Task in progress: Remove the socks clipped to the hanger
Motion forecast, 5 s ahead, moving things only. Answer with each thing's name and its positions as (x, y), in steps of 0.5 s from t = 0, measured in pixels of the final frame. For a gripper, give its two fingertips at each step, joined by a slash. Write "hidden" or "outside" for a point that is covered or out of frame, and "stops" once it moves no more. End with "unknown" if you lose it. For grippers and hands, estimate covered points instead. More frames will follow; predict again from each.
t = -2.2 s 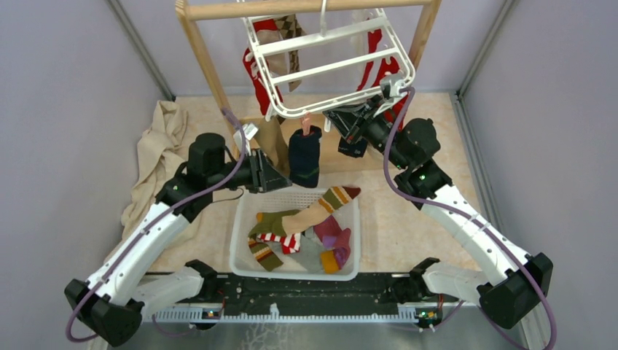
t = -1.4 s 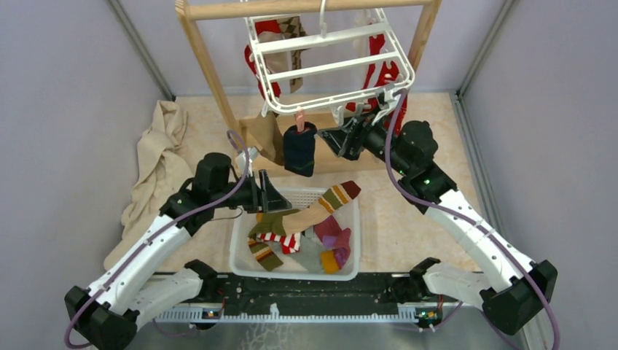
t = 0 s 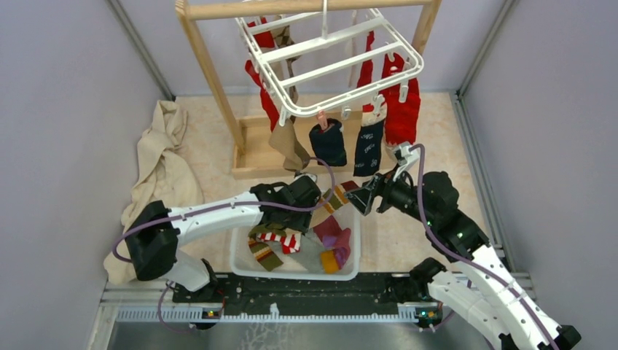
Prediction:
navy sock with buckle pattern: (328, 143) (331, 150) (345, 147) (350, 146) (339, 146) (341, 148) (339, 148) (341, 148) (343, 149) (347, 155) (348, 160)
tan and olive striped sock: (309, 212) (307, 210) (300, 209) (293, 214) (289, 225) (289, 228) stops
navy sock with white lettering: (370, 141) (373, 130) (379, 127) stops
plain brown sock: (289, 144) (288, 138) (300, 141) (319, 151) (305, 147) (304, 147) (306, 151) (307, 150) stops
robot's left gripper: (294, 223)/(306, 227) (296, 220)/(296, 220) (278, 211)/(278, 211) (277, 230)/(277, 230) (269, 239)/(269, 239) (284, 235)/(291, 236) (290, 222)/(314, 228) (289, 214)/(313, 220) (287, 215)/(310, 222) (293, 207)/(316, 214) (310, 189)/(332, 199)
robot's right gripper: (345, 192)/(362, 183) (346, 195)/(363, 186) (347, 195)/(365, 187) (347, 195)/(365, 187) (347, 195)/(365, 187) (347, 193)/(366, 185) (344, 175)/(363, 165) (333, 161)/(354, 149) (332, 150)/(336, 147) (344, 150)/(345, 150) (341, 162)/(341, 162)

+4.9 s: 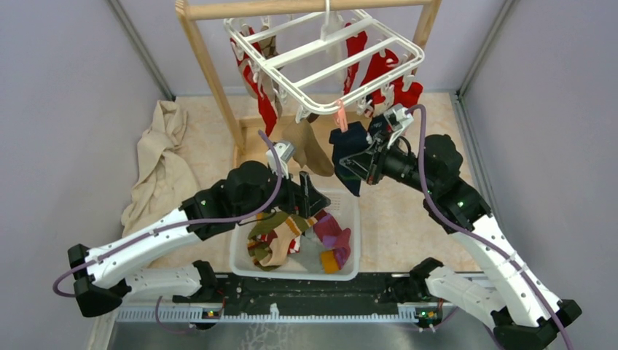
navy sock with buckle pattern: (349, 158) (346, 166) (345, 166) (346, 170) (346, 173) (345, 167) (335, 165) (329, 164) (326, 163) stops
robot's left gripper: (307, 191)/(329, 200) (319, 179)/(340, 192) (329, 178)/(349, 193) (335, 186)/(352, 203) (338, 189)/(354, 207) (350, 197)/(351, 199) (334, 191)/(335, 191) (327, 188)/(328, 188) stops
robot's right gripper: (342, 158)/(342, 158) (336, 175)/(336, 175) (334, 177)/(334, 177) (335, 176)/(335, 176) (335, 176)/(335, 176) (335, 175)/(336, 175) (335, 180)/(344, 175) (341, 153)/(350, 142) (333, 127)/(342, 116) (326, 126)/(332, 115) (323, 126)/(327, 113)

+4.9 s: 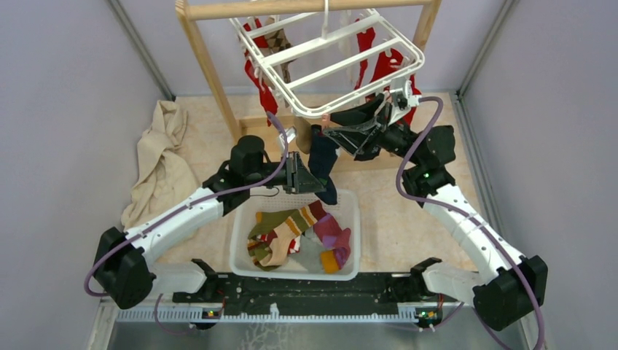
navy sock with buckle pattern: (323, 163) (324, 164) (323, 164) (323, 164) (323, 165) (323, 165) (326, 165) (317, 192) (309, 216) (304, 224) (300, 230)
plain brown sock: (303, 136) (304, 136) (301, 136) (299, 135) (296, 135) (293, 135) (294, 135) (293, 141) (291, 142) (298, 136) (295, 135)
robot's left gripper: (324, 187)/(325, 187) (325, 189)/(326, 189) (326, 190)/(327, 190) (327, 191)/(328, 191) (328, 191)/(329, 191) (329, 192)/(329, 192) (329, 193)/(329, 193) (323, 199)/(324, 199) (306, 216)/(307, 216) (305, 219)/(306, 219) (301, 227)/(301, 227)
robot's right gripper: (324, 127)/(328, 115) (321, 124)/(325, 111) (320, 122)/(325, 107) (319, 121)/(324, 104) (319, 117)/(326, 99) (320, 109)/(324, 100) (320, 103)/(321, 102) (321, 110)/(322, 108) (320, 121)/(324, 113) (326, 137)/(331, 125) (340, 157)/(348, 137)

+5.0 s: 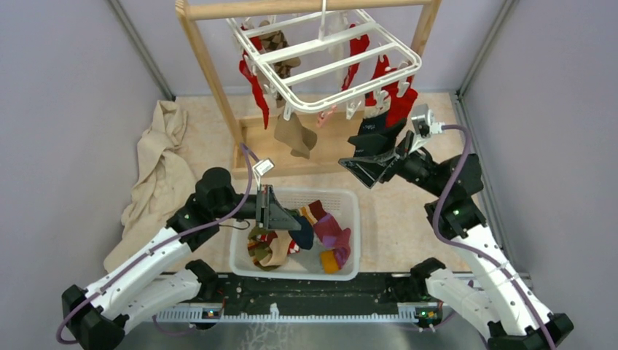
navy sock with buckle pattern: (300, 230) (308, 247) (310, 256) stops
robot's left gripper: (301, 227)/(301, 227) (296, 237)/(300, 236) (275, 242)/(295, 240) (277, 223)/(298, 220) (280, 218)/(300, 215) (293, 213)/(311, 212) (294, 216)/(311, 218) (291, 220)/(307, 222) stops
robot's right gripper: (340, 157)/(349, 138) (346, 178)/(355, 162) (345, 189)/(356, 179) (347, 197)/(359, 191) (354, 213)/(367, 208) (361, 202)/(378, 201) (376, 158)/(394, 160) (391, 130)/(407, 134) (396, 121)/(407, 124) (391, 117)/(400, 118) (389, 118)/(400, 119)

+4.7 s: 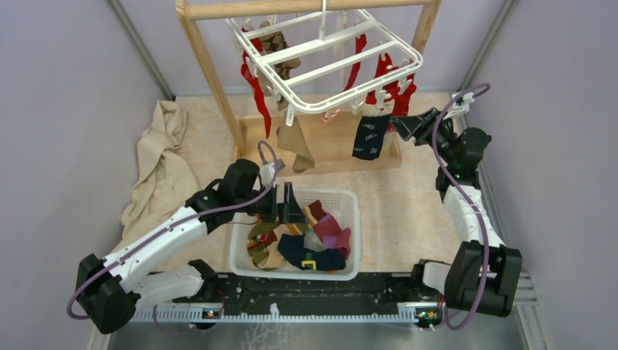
red sock with beige toe: (400, 107) (398, 110) (400, 112) (401, 113) (401, 113) (403, 110) (403, 112) (400, 119) (379, 133) (338, 151) (323, 158)
navy sock with white lettering: (372, 131) (371, 132) (371, 132) (372, 131) (374, 130) (371, 133) (374, 130) (372, 134) (356, 137) (325, 146) (309, 148)
plain brown sock: (295, 144) (291, 143) (296, 139) (298, 137) (297, 138) (292, 142) (297, 139) (296, 140) (288, 140) (266, 129) (245, 107)
robot's left gripper: (291, 221)/(308, 221) (290, 221)/(307, 222) (290, 221)/(306, 222) (293, 220)/(308, 221) (293, 220)/(308, 221) (292, 222)/(307, 223) (291, 224)/(306, 225) (300, 217)/(313, 217) (317, 213)/(331, 218) (289, 200)/(304, 203) (301, 206)/(317, 211)
robot's right gripper: (390, 117)/(400, 118) (388, 120)/(399, 120) (380, 127)/(381, 127) (390, 136)/(394, 136) (390, 133)/(411, 139) (385, 124)/(403, 130) (386, 126)/(386, 126) (395, 145)/(396, 145) (360, 159)/(360, 158) (316, 173)/(317, 173) (318, 187)/(319, 187)

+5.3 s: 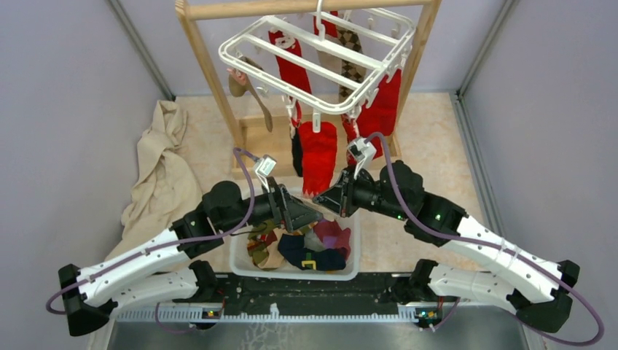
red sock with beige toe: (317, 162) (316, 164) (314, 166) (316, 161) (318, 153) (313, 146) (309, 142) (307, 140) (306, 143) stops
navy sock with white lettering: (297, 143) (291, 142) (285, 141) (291, 138) (298, 135) (296, 131) (296, 130) (296, 132) (298, 136) stops
plain brown sock: (248, 92) (244, 91) (240, 91) (242, 93) (246, 97) (252, 101) (251, 104) stops
robot's left gripper: (311, 206)/(322, 214) (317, 203)/(320, 206) (312, 202)/(314, 204) (312, 185)/(312, 185) (308, 172)/(308, 172) (298, 158)/(298, 158) (292, 149)/(292, 149) (288, 146)/(288, 146) (288, 152)/(288, 152) (288, 156)/(288, 156) (292, 159)/(292, 159)
robot's right gripper: (315, 197)/(315, 197) (313, 204)/(313, 204) (309, 206)/(318, 200) (322, 199)/(337, 191) (332, 166)/(348, 153) (325, 138)/(343, 126) (321, 134)/(337, 120) (334, 134)/(349, 119) (330, 132)/(340, 117) (328, 122)/(336, 110) (324, 117)/(331, 104)

